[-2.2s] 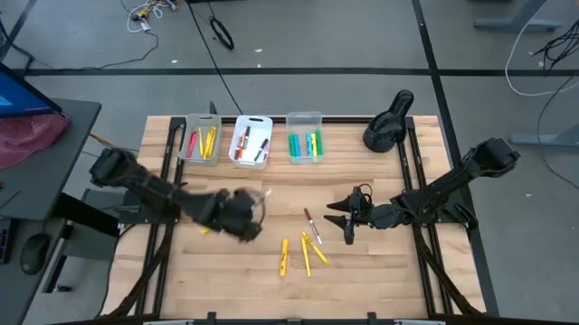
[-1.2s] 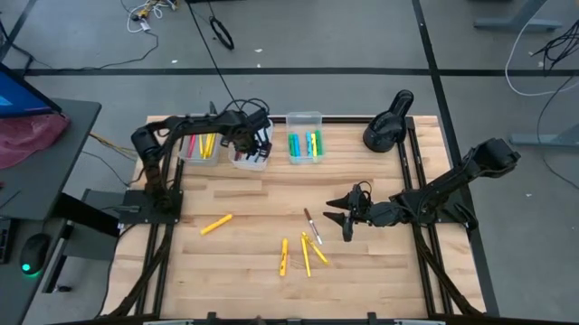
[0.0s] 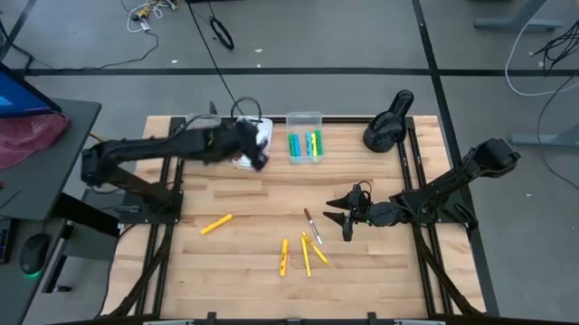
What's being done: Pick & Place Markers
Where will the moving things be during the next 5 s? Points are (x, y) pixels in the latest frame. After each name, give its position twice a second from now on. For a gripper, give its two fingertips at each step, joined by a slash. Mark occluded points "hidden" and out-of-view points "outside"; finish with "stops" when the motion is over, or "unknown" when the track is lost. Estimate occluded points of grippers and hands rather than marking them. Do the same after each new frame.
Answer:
robot's left gripper: (253, 136)/(262, 144) (246, 184)/(252, 196) (241, 212)/(247, 221) (248, 209)/(254, 219) (248, 210)/(254, 220) (248, 210)/(254, 220) (248, 210)/(254, 220) (248, 210)/(254, 220) (249, 223)/(252, 234) stops
robot's right gripper: (323, 213)/(326, 204) (323, 214)/(326, 204) (323, 221)/(325, 211) (317, 226)/(319, 214) (312, 223)/(314, 210) (312, 221)/(314, 208) (312, 227)/(314, 214) (312, 223)/(315, 211) (314, 225)/(317, 213) (313, 222)/(316, 213) (318, 214)/(319, 213)

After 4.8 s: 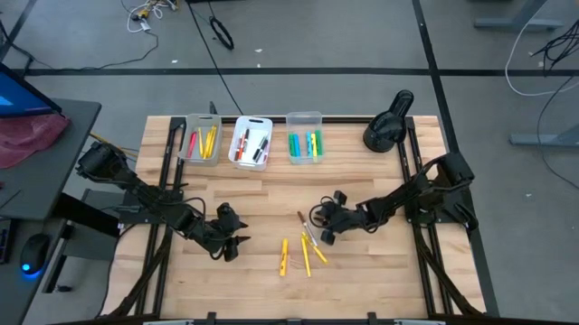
white marker with brown cap: (308, 228) (308, 228) (309, 228) (309, 227) (313, 222) (313, 215) (307, 222) (305, 226) (300, 228) (276, 210) (247, 135)
robot's left gripper: (249, 227)/(251, 238) (249, 227)/(251, 238) (249, 225)/(252, 236) (250, 216)/(255, 225) (250, 213)/(255, 222) (256, 209)/(261, 218) (273, 212)/(273, 228) (300, 216)/(299, 238) (299, 228)/(299, 235) (281, 211)/(281, 214) (256, 136)/(258, 138)
robot's right gripper: (317, 217)/(318, 213) (317, 207)/(317, 207) (310, 215)/(310, 213) (304, 225)/(307, 213) (312, 217)/(314, 210) (306, 214)/(306, 213) (296, 226)/(296, 225) (295, 227)/(295, 225) (296, 230)/(295, 228) (301, 219)/(300, 210) (305, 206)/(307, 198)

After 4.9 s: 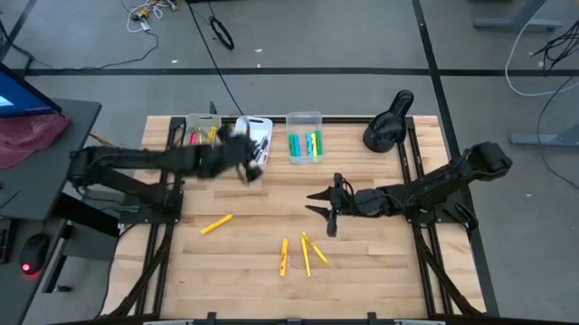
white marker with brown cap: (248, 135) (246, 139) (246, 147) stops
thick yellow highlighter: (216, 224) (216, 224) (216, 224) (216, 224) (216, 224) (216, 224) (216, 224) (213, 224) (215, 224) (252, 213) (275, 214)
robot's left gripper: (257, 143)/(259, 145) (253, 136)/(254, 137) (253, 140)/(256, 142) (249, 131)/(255, 137) (260, 196)/(261, 204) (231, 238)/(233, 244) (227, 215)/(232, 228) (218, 214)/(225, 223) (229, 219)/(231, 221) (263, 209)/(264, 212) (291, 201)/(292, 206)
robot's right gripper: (305, 206)/(307, 197) (305, 206)/(307, 198) (306, 206)/(307, 199) (306, 206)/(307, 199) (304, 209)/(305, 201) (298, 215)/(299, 208) (297, 215)/(298, 208) (297, 215)/(298, 208) (297, 215)/(298, 208) (297, 214)/(298, 207) (278, 221)/(279, 206)

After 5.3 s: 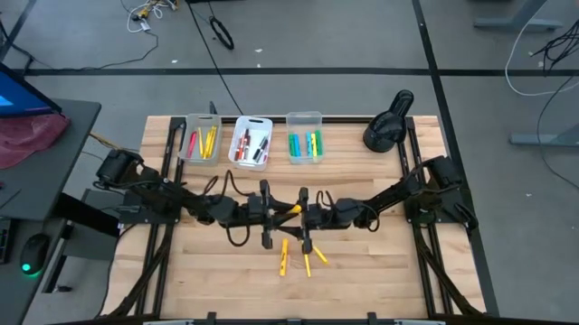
thick yellow highlighter: (289, 215) (293, 194) (305, 142) (302, 133) (303, 141) (304, 146) stops
yellow pen: (315, 248) (315, 248) (315, 248) (315, 248) (315, 248) (315, 248) (315, 248) (313, 249) (309, 251) (314, 258) (317, 261)
robot's left gripper: (298, 205)/(299, 212) (288, 201)/(290, 215) (266, 191)/(271, 202) (266, 191)/(271, 201) (266, 191)/(271, 201) (267, 194)/(271, 204) (267, 196)/(271, 206) (267, 191)/(272, 201) stops
robot's right gripper: (275, 228)/(274, 215) (290, 208)/(291, 205) (298, 139)/(299, 137) (296, 145)/(299, 143) (299, 148)/(303, 146) (299, 154)/(301, 151) (323, 236)/(323, 233) (320, 258)/(317, 240) (321, 252)/(319, 236) stops

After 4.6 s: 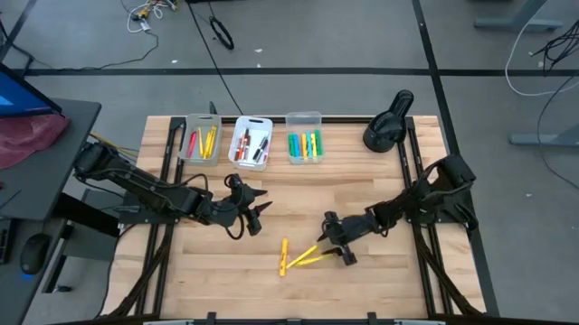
thick yellow highlighter: (284, 257) (284, 257) (284, 257) (284, 257) (272, 255) (263, 252) (254, 250) (245, 247) (248, 248) stops
slim yellow marker: (301, 257) (301, 257) (301, 257) (301, 257) (307, 245) (308, 234) (309, 224) (310, 214) (310, 215) (310, 215) (300, 207)
robot's left gripper: (267, 191)/(272, 201) (267, 191)/(272, 201) (267, 191)/(272, 201) (267, 191)/(272, 201) (267, 191)/(272, 201) (278, 199)/(282, 209) (294, 200)/(298, 216) (298, 206)/(300, 217) (298, 211)/(299, 224) (302, 212)/(303, 220) (302, 215)/(302, 217)
robot's right gripper: (322, 254)/(317, 242) (318, 249)/(315, 239) (317, 250)/(313, 241) (313, 255)/(308, 246) (320, 242)/(318, 239) (319, 220)/(319, 217) stops

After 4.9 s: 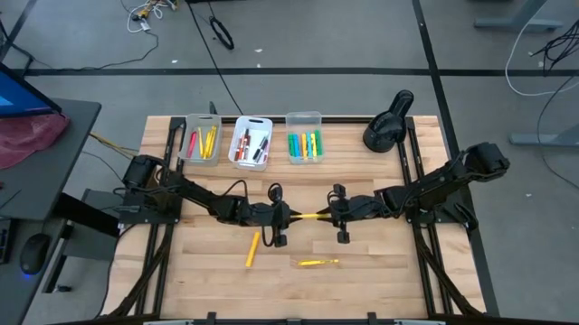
thick yellow highlighter: (252, 249) (248, 248) (246, 248) (252, 248) (248, 248) (248, 247) (247, 246) (247, 245) (248, 244) (288, 206) (294, 195)
slim yellow marker: (310, 216) (258, 174) (213, 141) (204, 140) stops
robot's left gripper: (302, 215)/(302, 217) (269, 191)/(270, 193) (204, 146)/(206, 146) (196, 137)/(200, 139) (200, 135)/(208, 139) (237, 192)/(242, 200) (246, 233)/(252, 246) (243, 228)/(249, 237) (248, 226)/(250, 230) (300, 206)/(300, 210) (302, 199)/(302, 204)
robot's right gripper: (317, 218)/(317, 214) (320, 211)/(321, 203) (318, 209)/(318, 202) (318, 209)/(318, 202) (318, 209)/(318, 202) (315, 213)/(316, 206) (312, 213)/(312, 206) (312, 213)/(313, 206) (312, 213)/(313, 206) (308, 215)/(308, 206) (284, 222)/(284, 207)

